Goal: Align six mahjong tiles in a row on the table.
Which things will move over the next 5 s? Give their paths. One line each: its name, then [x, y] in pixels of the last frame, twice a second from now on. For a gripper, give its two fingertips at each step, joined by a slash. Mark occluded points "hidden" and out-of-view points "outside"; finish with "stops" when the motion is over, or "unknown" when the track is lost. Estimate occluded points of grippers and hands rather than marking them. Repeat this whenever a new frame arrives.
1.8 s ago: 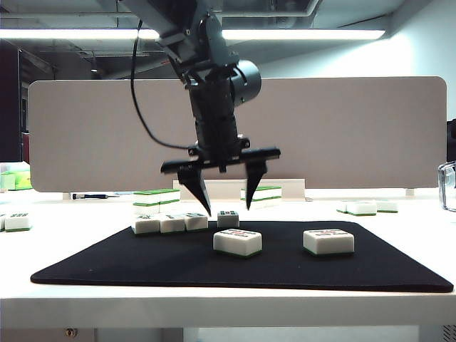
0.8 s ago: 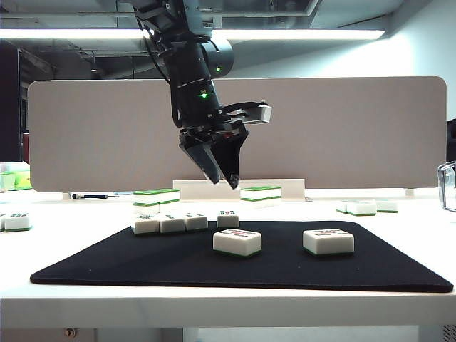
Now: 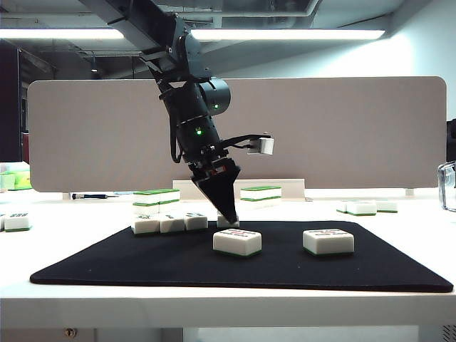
white and green mahjong tile: [228, 219] [223, 220] [217, 220] stops
white and green mahjong tile: [328, 242] [328, 242] [328, 242] [328, 242] [328, 242] [328, 242] [328, 242] [315, 235] [282, 222] [259, 218] [249, 219]
robot's left gripper: [227, 215]/[234, 223] [217, 217]/[225, 223] [207, 218]/[216, 223] [203, 209]/[216, 216] [268, 175]/[289, 167] [313, 211]/[332, 210] [314, 216]/[341, 221] [331, 244]/[344, 248] [275, 222]/[291, 223] [244, 217]/[261, 215] [243, 211]/[267, 208]

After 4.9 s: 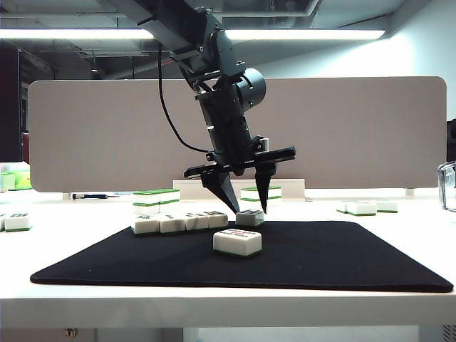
white and green mahjong tile: [145, 224] [145, 224] [145, 224] [145, 224] [145, 224] [145, 224] [144, 225] [139, 225] [132, 226] [123, 226] [118, 227]
white and green mahjong tile: [170, 224] [170, 224] [170, 224] [170, 224] [170, 224] [170, 224] [168, 224] [163, 224] [156, 225] [149, 225] [143, 225]
white and green mahjong tile: [195, 222] [195, 222] [195, 222] [195, 222] [195, 222] [195, 222] [192, 222] [187, 222] [180, 223] [173, 224] [168, 224]
white and green mahjong tile: [216, 220] [216, 220] [216, 220] [216, 220] [216, 220] [216, 220] [213, 220] [209, 220] [203, 221] [196, 222] [192, 222]
white and green mahjong tile: [249, 219] [249, 219] [249, 219] [249, 219] [248, 219] [240, 218] [233, 218] [229, 219] [224, 220] [218, 221] [214, 223]
robot's left gripper: [242, 216]/[266, 213] [250, 169]/[267, 171] [260, 185]/[275, 186] [248, 197]/[263, 203] [260, 204]/[276, 211] [245, 209]/[260, 218] [233, 208]/[247, 218] [227, 214]/[241, 224] [228, 216]/[242, 226] [220, 218]/[233, 229] [224, 220]/[233, 227]

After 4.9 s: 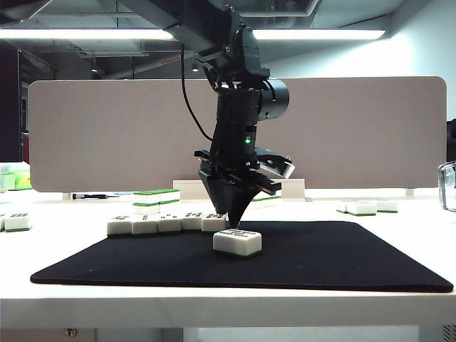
white and green mahjong tile: [237, 243] [237, 243] [237, 243] [237, 243] [237, 243] [237, 243] [237, 243] [237, 243] [237, 243] [238, 240] [252, 204]
robot's left gripper: [223, 220]/[232, 228] [229, 205]/[240, 213] [237, 217]/[241, 219] [224, 225]/[225, 226] [233, 226]/[234, 226] [234, 215]/[235, 216] [235, 209]/[236, 209] [223, 140]/[224, 140] [185, 179]/[211, 175] [216, 229]/[258, 236] [239, 209]/[263, 213]

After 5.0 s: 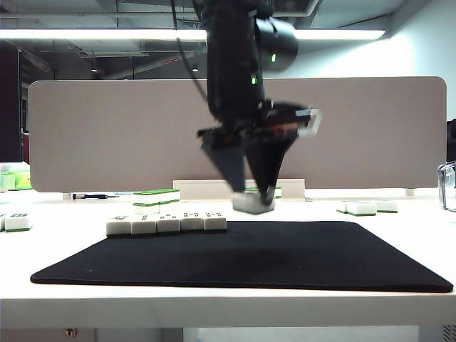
white and green mahjong tile: [253, 202] [247, 206] [241, 217] [237, 221] stops
robot's left gripper: [244, 201]/[266, 205] [247, 198]/[255, 209] [234, 205]/[240, 214] [234, 215]/[240, 225] [247, 185]/[261, 196] [199, 69]/[206, 70] [84, 31]/[95, 30] [22, 72]/[36, 71] [21, 90]/[35, 88] [22, 90]/[37, 88] [40, 40]/[55, 38]

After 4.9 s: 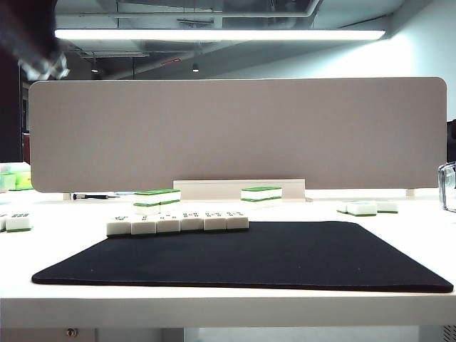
robot's left gripper: [42, 68]/[57, 67] outside outside outside outside stops

